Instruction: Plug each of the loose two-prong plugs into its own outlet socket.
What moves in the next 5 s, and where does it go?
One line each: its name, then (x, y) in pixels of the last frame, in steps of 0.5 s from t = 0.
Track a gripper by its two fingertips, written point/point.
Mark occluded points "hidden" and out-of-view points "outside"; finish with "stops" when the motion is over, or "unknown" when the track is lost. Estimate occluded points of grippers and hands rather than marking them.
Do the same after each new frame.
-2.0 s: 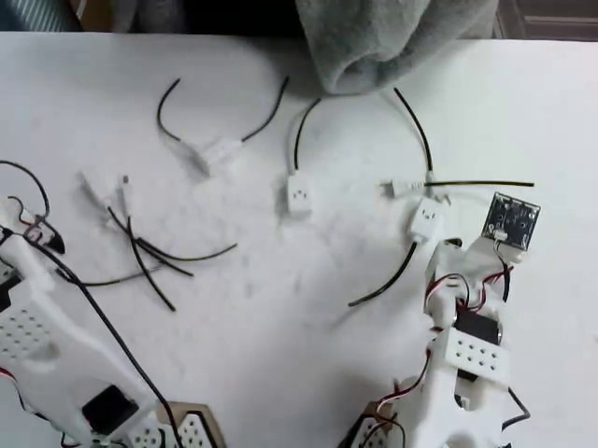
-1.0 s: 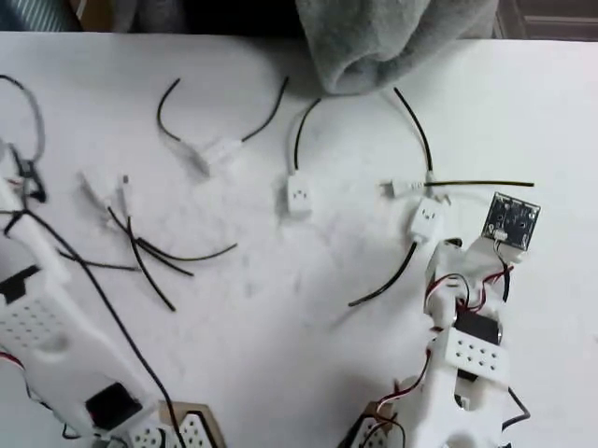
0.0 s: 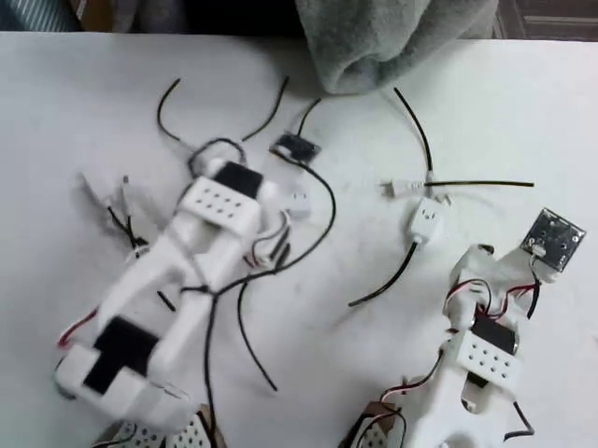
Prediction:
white outlet socket with black cord: (251, 276) (265, 290) stops
white two-prong plug with black cord: (132, 222) (132, 222) hidden (132, 222) (132, 222) (132, 222) (129, 222) (128, 221) (122, 215) (107, 198) (123, 189)
left gripper: (259, 258)/(277, 267) (263, 273)/(286, 288) (211, 201)/(237, 209) (79, 202)/(107, 215) (112, 183)/(134, 193) (129, 187)/(154, 194) (124, 187)/(145, 193) (124, 196)/(142, 201) (121, 189)/(138, 192) (114, 168)/(124, 167) (141, 159)/(153, 160)
right gripper: (478, 246)/(489, 248) (478, 246)/(489, 248) (477, 245)/(488, 247) (468, 242)/(478, 243) (468, 242)/(478, 243) (468, 242)/(478, 243) (464, 241)/(474, 242) (462, 241)/(472, 241) (462, 241)/(472, 241) (462, 241)/(472, 241) (456, 239)/(466, 239)

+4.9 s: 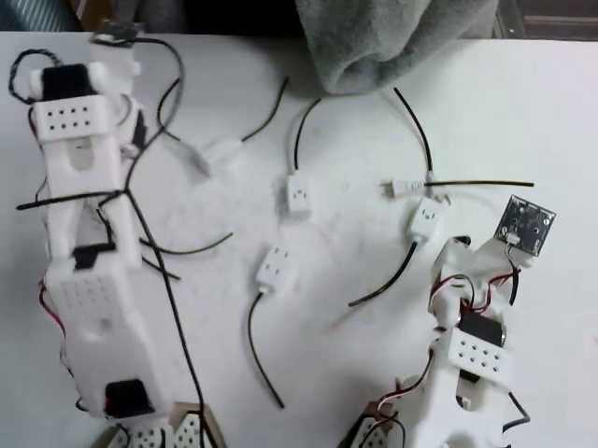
white two-prong plug with black cord: (108, 183) (180, 213) (234, 245) (274, 229) (283, 241) stops
left gripper: (126, 150)/(138, 150) (201, 193)/(214, 199) (263, 190)/(274, 193) (287, 201)/(304, 211) (294, 212)/(311, 222) (294, 213)/(311, 223) stops
right gripper: (456, 239)/(466, 239) (456, 239)/(466, 239) (456, 239)/(466, 239) (448, 237)/(458, 236) (458, 222)/(469, 219) (387, 225)/(396, 222) (315, 228)/(323, 224) (276, 239)/(283, 234) (270, 244)/(278, 239) (279, 239)/(287, 234) (292, 232)/(299, 227)

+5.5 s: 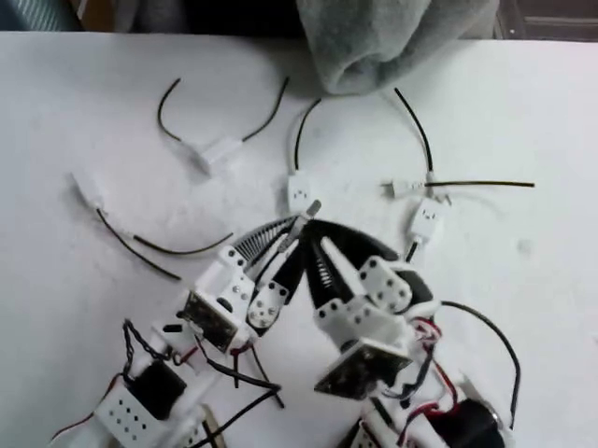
white two-prong plug with black cord: (286, 243) (285, 244) (285, 237) (242, 223) (203, 199) (215, 202) (238, 212) (254, 220) (259, 223) (263, 226) (263, 218)
left gripper: (298, 217)/(307, 226) (295, 219)/(306, 228) (292, 213)/(306, 221) (248, 198)/(262, 205) (212, 166)/(227, 171) (226, 185)/(240, 190) (250, 217)/(264, 224) (267, 239)/(280, 245) (271, 243)/(284, 247) (275, 246)/(288, 250) (276, 237)/(289, 241)
right gripper: (305, 225)/(311, 220) (293, 188)/(302, 181) (401, 164)/(412, 160) (440, 207)/(451, 205) (423, 280)/(433, 277) (417, 295)/(427, 292) stops

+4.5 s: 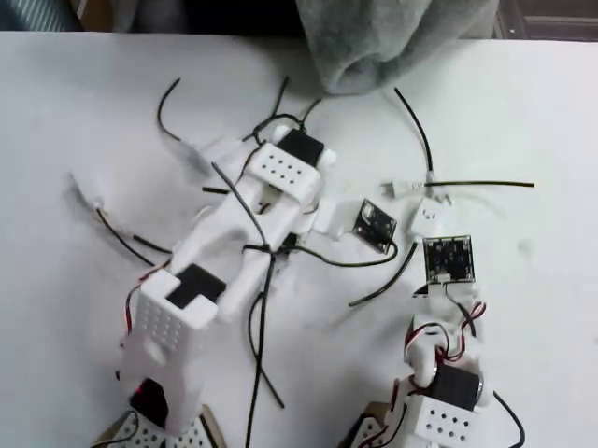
white two-prong plug with black cord: (263, 226) (263, 218) (261, 218) (261, 221) (261, 224) (262, 226) (265, 233) (266, 239) stops
left gripper: (275, 246)/(288, 250) (276, 237)/(289, 241) (273, 238)/(286, 242) (270, 242)/(284, 245) (268, 246)/(282, 249) (269, 249)/(283, 252) (270, 251)/(287, 255) (263, 252)/(295, 259) (275, 174)/(315, 175) (281, 145)/(323, 147) (261, 186)/(302, 188)

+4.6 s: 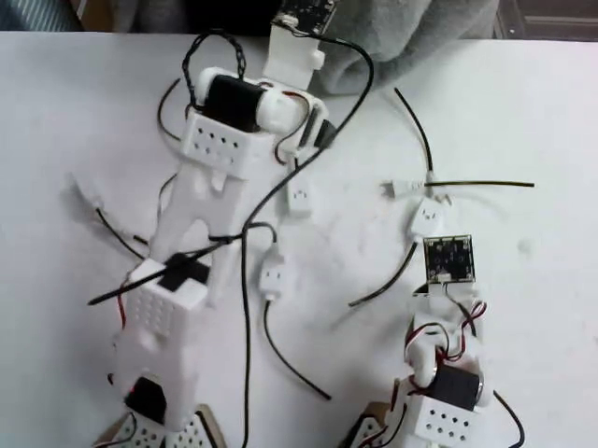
white outlet socket with black cord: (273, 298) (273, 298) (273, 298) (274, 296) (274, 296) (262, 286) (254, 278) (214, 220) (183, 158) (186, 145) (190, 149)
white two-prong plug with black cord: (266, 242) (267, 241) (268, 240) (274, 237) (275, 237) (287, 227) (288, 224) (242, 160) (200, 93) (194, 87) (188, 87)
left gripper: (282, 143)/(323, 146) (256, 196)/(297, 199) (229, 250)/(271, 252) (229, 266)/(263, 271) (242, 284)/(278, 299) (254, 269)/(283, 287) (254, 267)/(276, 284) (218, 210)/(237, 221) (184, 148)/(203, 155) (176, 135)/(203, 140) (121, 130)/(162, 130)

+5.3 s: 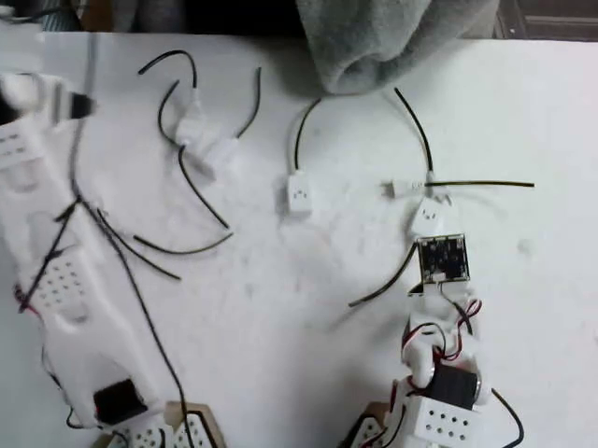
white outlet socket with black cord: (101, 208) (101, 208) (94, 208) (70, 201) (95, 194) (161, 241) (227, 287) (252, 306) (247, 306) stops
left gripper: (50, 113)/(94, 107) (60, 155)/(100, 152) (67, 189)/(98, 189) (66, 186)/(80, 186) (97, 179)/(112, 179) (170, 223)/(187, 230) (243, 267)/(262, 281) (272, 287)/(296, 314) (252, 274)/(277, 302) (211, 238)/(235, 259) (182, 213)/(207, 230)
right gripper: (411, 293)/(421, 288) (411, 293)/(421, 288) (411, 293)/(421, 288) (411, 293)/(421, 288) (413, 293)/(424, 289) (425, 294)/(435, 290) (436, 295)/(447, 292) stops

